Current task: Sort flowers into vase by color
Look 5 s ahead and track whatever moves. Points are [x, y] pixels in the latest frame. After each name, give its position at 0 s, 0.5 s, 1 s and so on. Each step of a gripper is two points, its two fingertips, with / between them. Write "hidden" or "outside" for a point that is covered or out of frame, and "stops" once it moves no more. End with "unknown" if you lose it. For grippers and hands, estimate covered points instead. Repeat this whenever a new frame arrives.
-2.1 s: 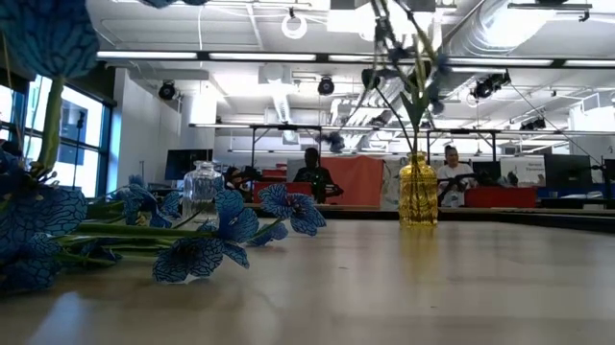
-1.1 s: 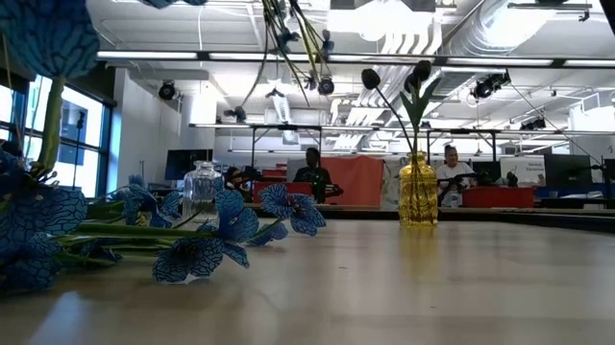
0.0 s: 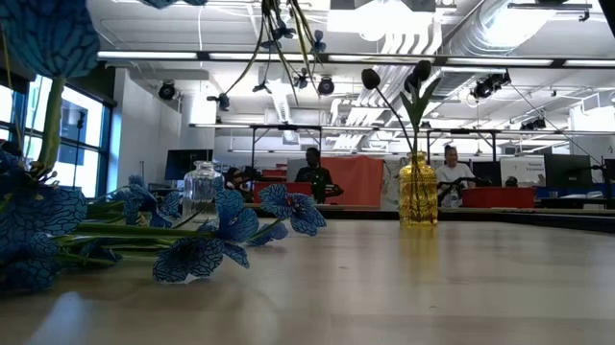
blue artificial flower sprig: [283, 38] [283, 31] [282, 4] [280, 5] [278, 6] [276, 7] [275, 6] [277, 7] [274, 6] [211, 5] [202, 31]
robot's left gripper: outside outside outside outside outside outside outside outside outside outside [204, 42]/[204, 42]

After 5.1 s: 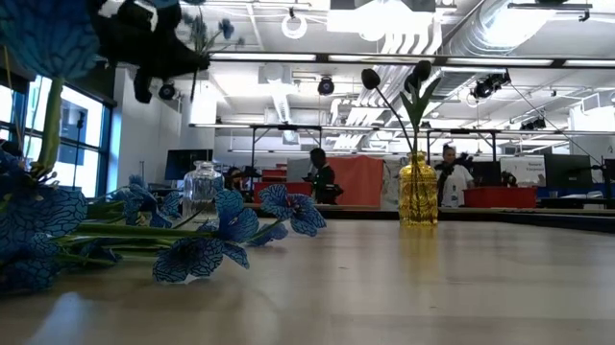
blue artificial flower sprig: [205, 40] [209, 53] [214, 62] [218, 68] [225, 85] [233, 98] [245, 102] [259, 108] stops
robot's left gripper: [209, 65]/[209, 65] [231, 83]/[231, 83] [224, 93]/[224, 93] [228, 107]/[228, 107] [230, 128]/[230, 128] [231, 132]/[231, 132] [231, 138]/[235, 131] [220, 129]/[227, 117] [199, 103]/[206, 93] [131, 109]/[139, 101] [74, 165]/[89, 167]

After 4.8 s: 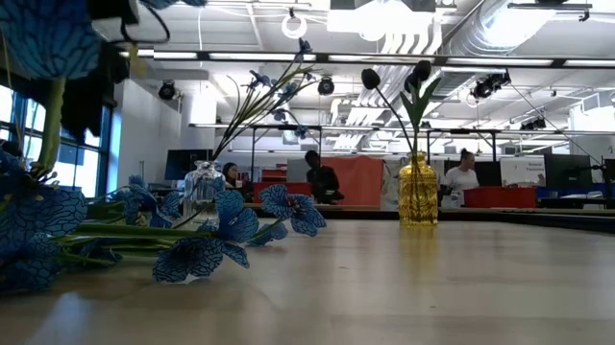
blue artificial flower sprig: [113, 204] [113, 204] [113, 204] [113, 204] [113, 204] [113, 204] [113, 204] [113, 204] [115, 204] [165, 146] [195, 40]
robot's left gripper: [83, 140]/[98, 136] [71, 185]/[85, 191] [84, 201]/[100, 207] [74, 212]/[89, 219] [66, 194]/[86, 199] [74, 205]/[93, 210] [74, 209]/[93, 214] [66, 214]/[85, 219] [64, 224]/[79, 227] [156, 165]/[156, 165] [200, 66]/[200, 66]

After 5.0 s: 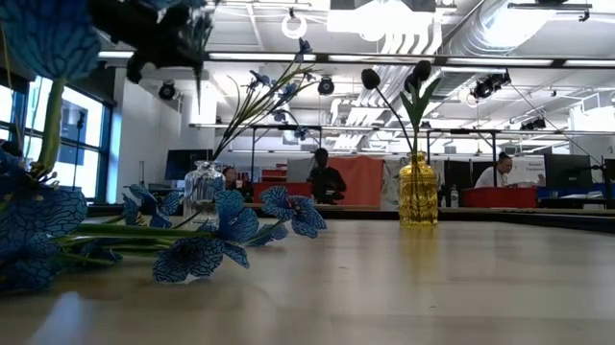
blue artificial flower sprig: [259, 110] [259, 110] [259, 110] [252, 108] [243, 107] stops
blue artificial flower sprig: [195, 40] [214, 46] [221, 65] [216, 75] [215, 82] [225, 85] [228, 88] stops
robot's left gripper: [200, 66]/[200, 66] [217, 64]/[217, 64] [221, 85]/[221, 85] [211, 102]/[211, 102] [214, 106]/[218, 103] [213, 112]/[218, 97] [192, 101]/[196, 83] [157, 56]/[154, 33] outside outside outside

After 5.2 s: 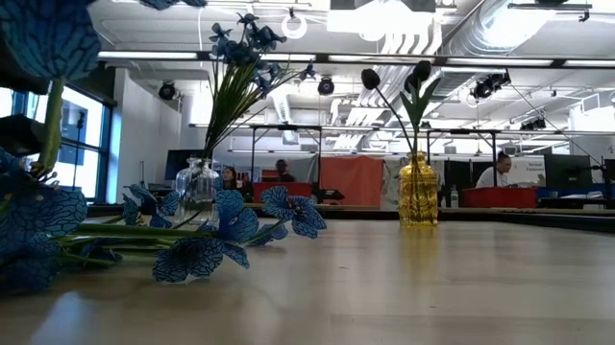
blue artificial flower sprig: [230, 88] [229, 90] [223, 94] stops
blue artificial flower sprig: [91, 192] [134, 105] [168, 11] hidden [173, 7] [183, 30] [176, 56] [179, 63] [185, 64] [194, 70] [201, 78]
robot's left gripper: outside [50, 77]/[49, 76] outside outside [194, 3]/[194, 3] [183, 49]/[183, 49] [185, 83]/[185, 83] [188, 95]/[188, 95] [194, 98]/[194, 98] [200, 97]/[200, 97] [209, 100]/[209, 100]

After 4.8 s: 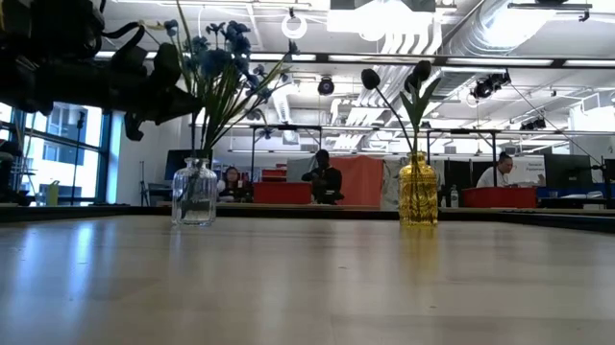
blue artificial flower sprig: [242, 106] [245, 107] [249, 107] [256, 106] [261, 107] stops
blue artificial flower sprig: [197, 77] [206, 80] [215, 83] [226, 86] stops
robot's left gripper: [204, 107]/[204, 107] [214, 106]/[215, 105] [213, 121]/[214, 120] [211, 126]/[217, 118] [201, 120]/[208, 111] [192, 93]/[199, 84] [180, 43]/[189, 32] outside outside outside outside

